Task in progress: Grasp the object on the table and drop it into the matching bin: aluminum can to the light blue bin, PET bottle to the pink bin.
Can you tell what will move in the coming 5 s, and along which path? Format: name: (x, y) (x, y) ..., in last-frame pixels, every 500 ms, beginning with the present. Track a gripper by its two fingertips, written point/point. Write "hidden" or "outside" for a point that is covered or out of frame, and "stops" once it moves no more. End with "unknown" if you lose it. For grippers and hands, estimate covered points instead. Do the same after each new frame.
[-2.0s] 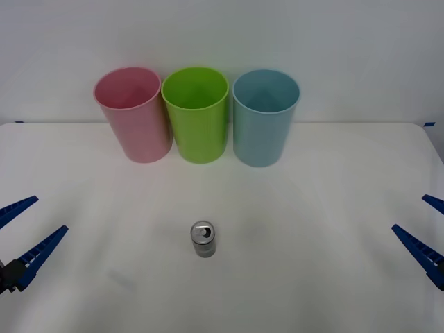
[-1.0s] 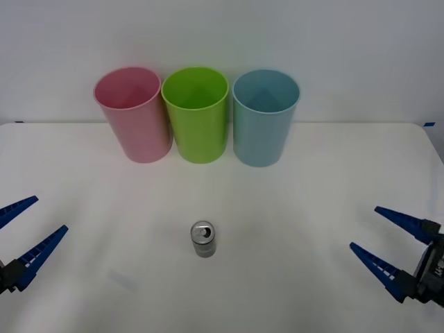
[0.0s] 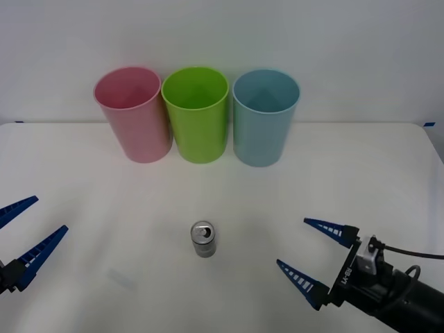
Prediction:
aluminum Pepsi can: (203, 239) (203, 239) (203, 239) (203, 239) (203, 239) (203, 239) (205, 239) (203, 234) (212, 228) (253, 213) (291, 175)
robot's right gripper: (281, 258)/(306, 221) (249, 259)/(274, 222) (225, 256)/(250, 221) (205, 251)/(229, 217) (188, 249)/(211, 216) (181, 250)/(205, 216) (187, 240)/(198, 224) (192, 233)/(194, 230) (204, 225)/(205, 223) (240, 210)/(242, 208) (276, 165)/(279, 163)

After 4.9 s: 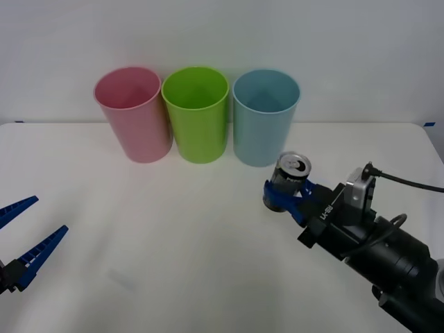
aluminum Pepsi can: (287, 182) (317, 132) (320, 87) (300, 75) (281, 62) (266, 53) (269, 53) hidden hidden hidden hidden
robot's right gripper: (271, 172)/(273, 170) (301, 119)/(303, 117) (302, 77)/(305, 76) (289, 51)/(292, 51) (269, 49)/(272, 48) (256, 47)/(259, 46) (258, 48)/(267, 46) (245, 52)/(283, 43) (251, 61)/(290, 48) (270, 91)/(307, 71) (295, 145)/(328, 120)

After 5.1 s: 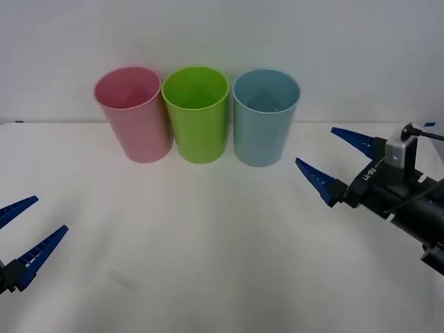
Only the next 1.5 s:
robot's right gripper: (298, 154)/(331, 127) (322, 209)/(351, 174) (343, 245)/(369, 207) (353, 265)/(380, 228)

